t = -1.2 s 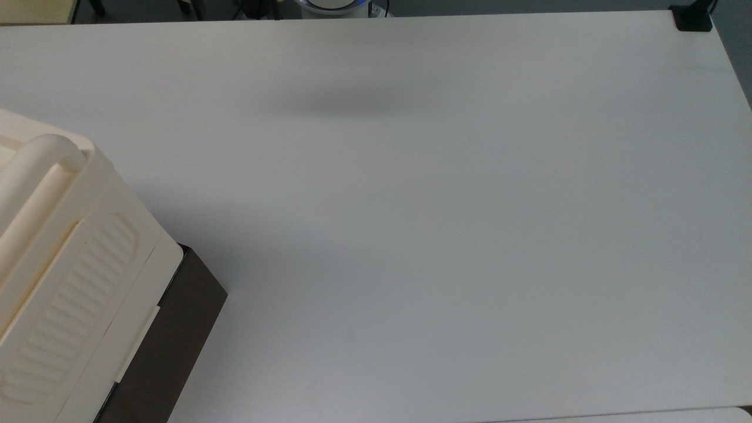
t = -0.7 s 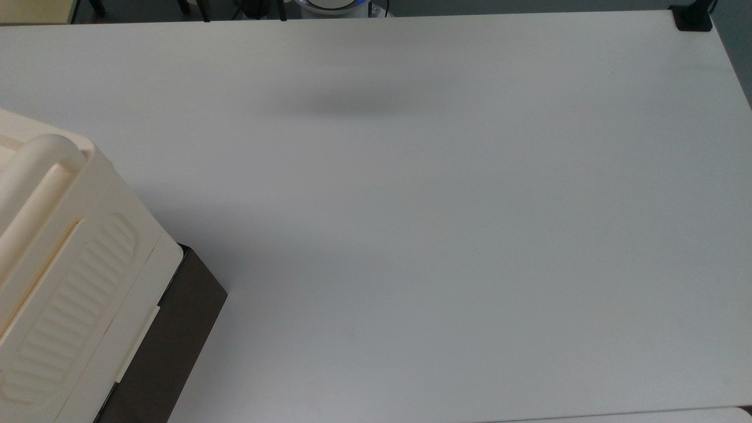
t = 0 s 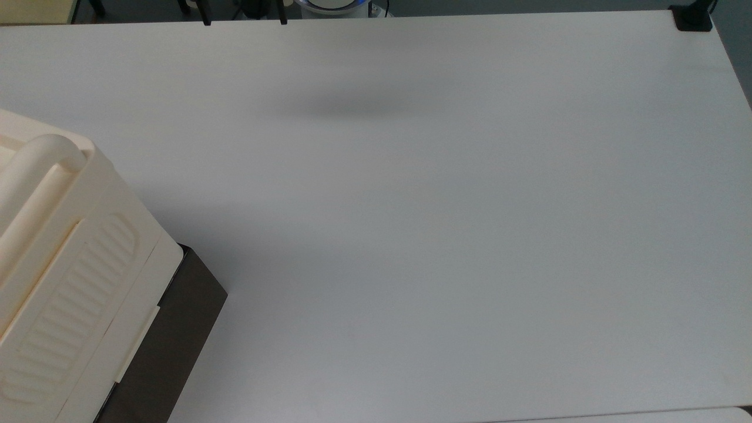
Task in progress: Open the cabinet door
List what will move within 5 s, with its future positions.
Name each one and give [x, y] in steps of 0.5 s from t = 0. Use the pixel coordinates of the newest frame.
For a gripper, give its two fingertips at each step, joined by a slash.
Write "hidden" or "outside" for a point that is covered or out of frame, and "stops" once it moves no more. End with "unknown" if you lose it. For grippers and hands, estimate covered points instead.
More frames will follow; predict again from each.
cream plastic cabinet door: hidden hidden hidden hidden hidden hidden hidden [78, 162] [73, 140] [63, 93] [46, 50]
gripper: [214, 27]/[283, 24] [183, 48]/[256, 49] [137, 67]/[205, 73] [132, 123]/[178, 130] [91, 144]/[132, 152] [81, 165]/[122, 174] [87, 170]/[99, 173] [93, 163]/[105, 166] [116, 120]/[127, 123] [75, 42]/[128, 55] outside

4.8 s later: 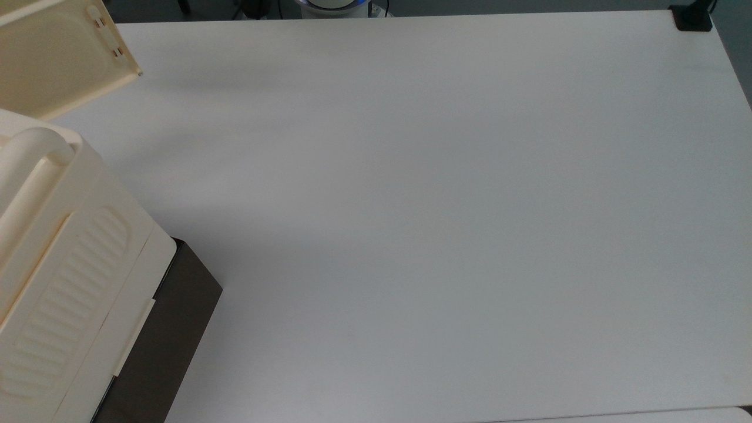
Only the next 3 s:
cream plastic cabinet door: [54, 56] [30, 38] [10, 25] hidden hidden hidden hidden
gripper: outside/[101, 10] outside outside outside outside [258, 14]/[326, 14] [254, 25]/[323, 27]

